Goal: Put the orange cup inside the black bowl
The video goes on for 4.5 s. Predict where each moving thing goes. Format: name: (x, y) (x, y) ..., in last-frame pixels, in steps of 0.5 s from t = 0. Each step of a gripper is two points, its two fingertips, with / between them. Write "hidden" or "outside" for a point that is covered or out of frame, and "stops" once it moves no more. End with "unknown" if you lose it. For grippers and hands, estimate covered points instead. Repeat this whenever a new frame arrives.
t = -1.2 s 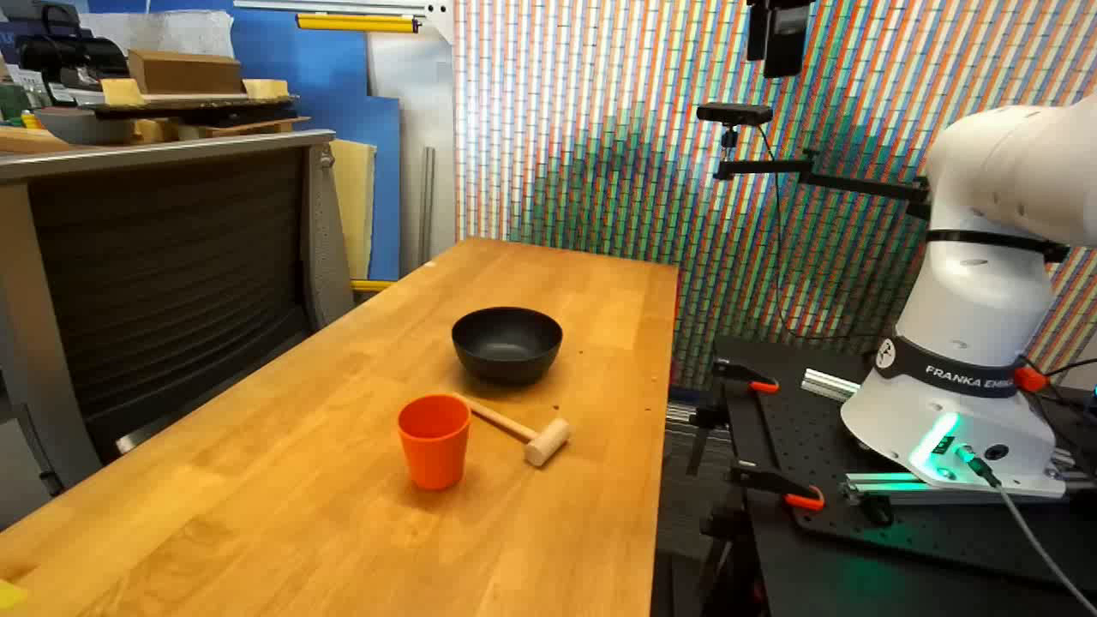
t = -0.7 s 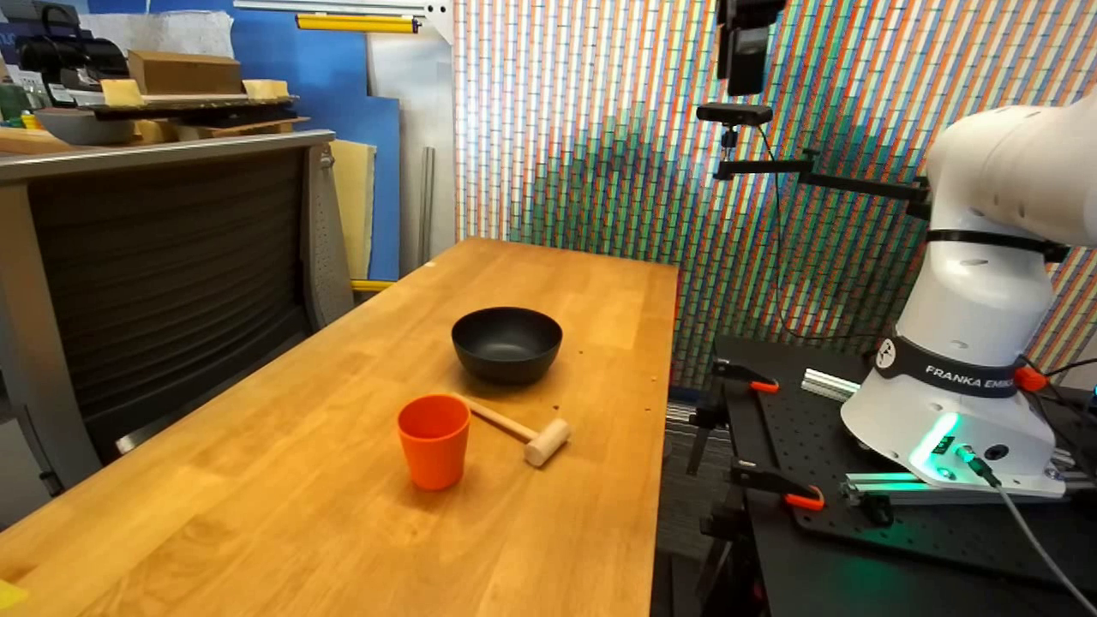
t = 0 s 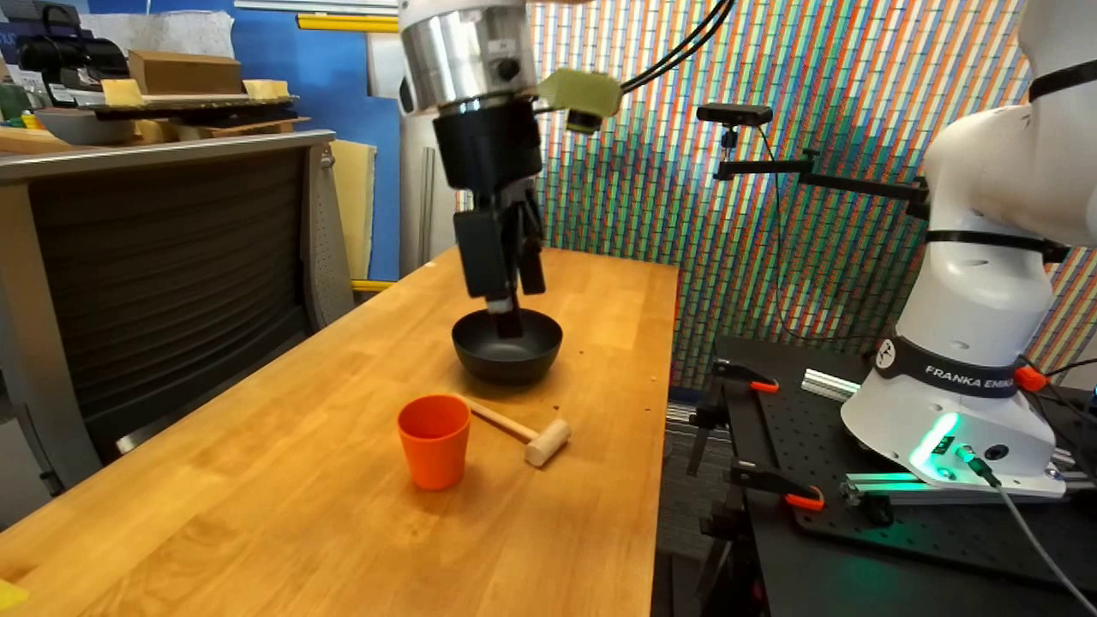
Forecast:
orange cup: (434, 440) (434, 440) (434, 440) (434, 440) (429, 424) (461, 387) (499, 346) (533, 310) (507, 336) (483, 351)
gripper: (534, 291)/(514, 332) (461, 377)/(429, 428) (438, 419)/(403, 476) (435, 449)/(416, 484) (424, 445)/(422, 449) (418, 319)/(415, 322) (499, 276)/(495, 278) (522, 319)/(518, 321) (495, 345)/(491, 347) (471, 324)/(439, 342)

